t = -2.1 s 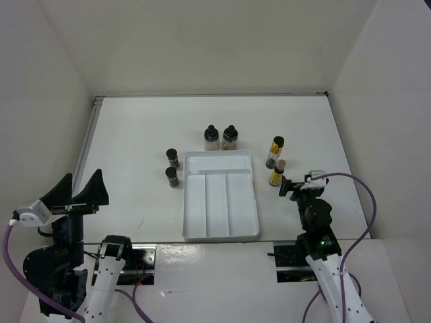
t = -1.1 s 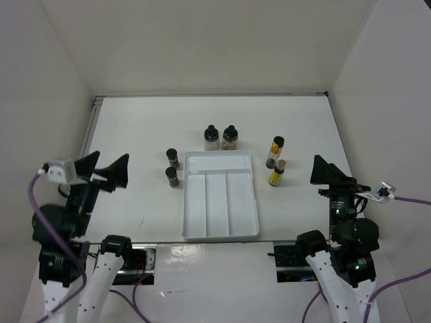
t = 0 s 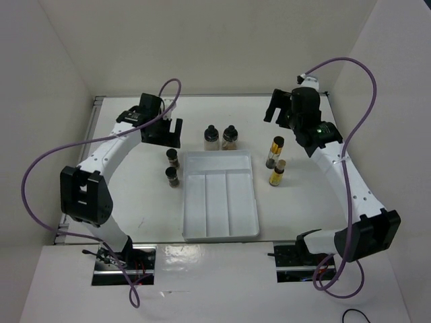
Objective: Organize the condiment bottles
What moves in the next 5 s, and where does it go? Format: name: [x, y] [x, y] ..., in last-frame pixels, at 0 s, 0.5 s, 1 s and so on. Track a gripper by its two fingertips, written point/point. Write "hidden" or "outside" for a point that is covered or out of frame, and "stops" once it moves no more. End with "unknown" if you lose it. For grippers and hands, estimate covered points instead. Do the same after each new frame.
small black-capped spice jar: [173, 158] [173, 158] [173, 158] [172, 158] [172, 139] [190, 157] [193, 176] [192, 179] stops
robot's left gripper: [159, 143]/[179, 146] [159, 147]/[180, 151] [163, 153]/[180, 157] [165, 154]/[176, 156] [165, 135]/[176, 138] [185, 148]/[195, 152] [190, 170]/[199, 176] [187, 172]/[197, 176] [183, 170]/[201, 178] [169, 137]/[193, 142] [155, 164]/[178, 166]
robot's right gripper: [268, 111]/[291, 117] [257, 115]/[279, 119] [257, 116]/[280, 119] [258, 117]/[280, 120] [259, 116]/[282, 119] [261, 117]/[283, 121] [260, 118]/[282, 122] [259, 119]/[282, 123] [259, 121]/[282, 125] [259, 124]/[282, 128] [260, 127]/[283, 131]

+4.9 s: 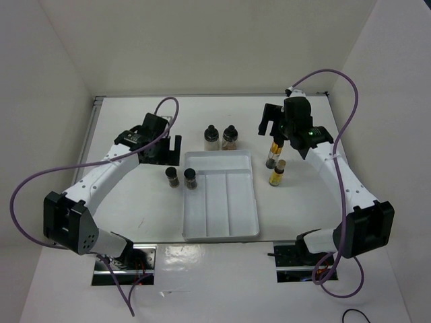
small black-capped spice jar: [172, 177] [172, 177] [170, 177] [170, 178] [177, 183] [189, 193] stops
robot's left gripper: [154, 162]/[177, 163] [157, 170]/[178, 172] [163, 172]/[175, 173] [162, 172]/[173, 173] [167, 178]/[179, 181] [181, 187]/[192, 192] [183, 187]/[194, 191] [181, 187]/[199, 196] [180, 161]/[204, 168] [174, 156]/[198, 160] [168, 157]/[192, 159]
robot's right gripper: [260, 127]/[283, 131] [261, 127]/[284, 131] [261, 127]/[284, 131] [262, 127]/[284, 131] [263, 128]/[285, 132] [265, 127]/[288, 130] [265, 127]/[288, 131] [268, 129]/[291, 132] [266, 136]/[289, 138] [265, 143]/[288, 144] [266, 144]/[286, 145]

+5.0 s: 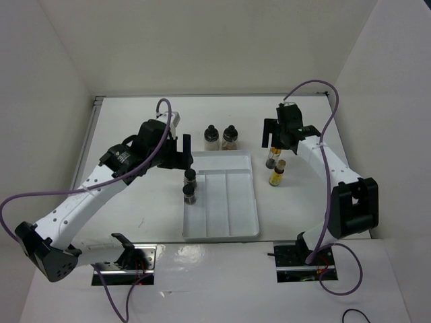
tall gold-banded bottle: [275, 152] [275, 152] [275, 144] [259, 137] [226, 158] [220, 168] [215, 171] stops
robot's left gripper: [168, 157]/[192, 160] [164, 156]/[188, 158] [163, 157]/[187, 159] [152, 156]/[176, 155] [134, 156]/[157, 150] [131, 160]/[153, 153] [130, 163]/[152, 155] [131, 162]/[152, 155] [134, 161]/[155, 154] stops
robot's right gripper: [266, 144]/[286, 145] [269, 145]/[284, 146] [272, 145]/[282, 146] [259, 121]/[270, 121] [221, 149]/[232, 147] [214, 162]/[224, 159] [209, 165]/[218, 161] [201, 154]/[223, 147] [259, 134]/[282, 137] [271, 161]/[292, 166] [273, 166]/[286, 170]

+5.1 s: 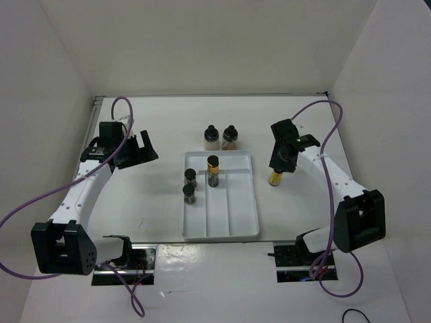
yellow-labeled bottle with tan cap: [277, 173] [277, 172] [248, 162] [241, 174] [237, 173] stops
robot's left gripper: [136, 162]/[157, 156] [137, 163]/[158, 157] [137, 163]/[157, 157] [137, 163]/[157, 157] [137, 163]/[157, 157] [137, 150]/[158, 145] [159, 112]/[179, 113] [192, 120]/[211, 125] [197, 120]/[215, 126] [204, 125]/[218, 130] [209, 128]/[214, 129]
robot's right gripper: [274, 167]/[284, 170] [275, 167]/[283, 169] [248, 157]/[256, 157] [239, 169]/[247, 169] [234, 169]/[243, 168] [228, 160]/[249, 159] [246, 119]/[264, 122] [249, 117]/[266, 121] [249, 119]/[266, 123] [253, 119]/[270, 122] [254, 122]/[270, 125]

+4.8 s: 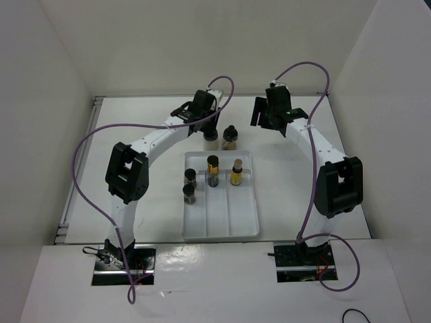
black-lidded bottle of white seasoning: [211, 139] [210, 139] [205, 131] [195, 138] [193, 145] [193, 150] [193, 155] stops
robot's left gripper: [207, 127]/[215, 129] [208, 128]/[214, 129] [203, 120]/[210, 121] [193, 123]/[199, 124] [186, 136]/[192, 138] [190, 138]/[196, 140] [189, 143]/[195, 144] [184, 141]/[204, 145] [173, 126]/[195, 129] [165, 128]/[187, 129] [164, 131]/[187, 132]
robot's right gripper: [253, 121]/[270, 124] [253, 122]/[270, 125] [251, 122]/[268, 124] [248, 123]/[265, 125] [243, 125]/[260, 126] [238, 124]/[255, 125] [228, 124]/[244, 123] [226, 126]/[240, 124] [226, 127]/[239, 125] [227, 129]/[236, 128] [228, 129]/[234, 128]

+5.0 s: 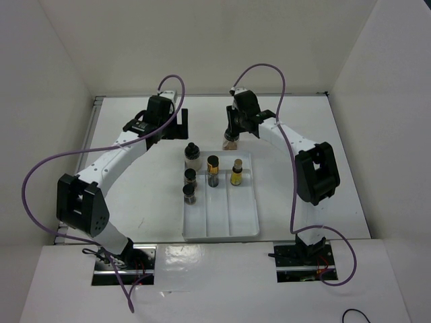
black-lidded bottle of brown seasoning: [231, 138] [219, 137] [220, 146] [215, 153] [212, 155] stops
robot's left gripper: [164, 132]/[187, 132] [154, 133]/[176, 131] [148, 134]/[171, 132] [146, 136]/[169, 133] [143, 137]/[166, 134] [139, 139]/[162, 136] [137, 137]/[160, 133] [130, 139]/[155, 133] [131, 144]/[155, 139] stops
robot's right gripper: [228, 129]/[234, 128] [215, 127]/[221, 125] [215, 136]/[220, 133] [211, 144]/[216, 141] [207, 145]/[212, 142] [202, 144]/[220, 135] [217, 94]/[241, 90] [236, 73]/[262, 73] stops

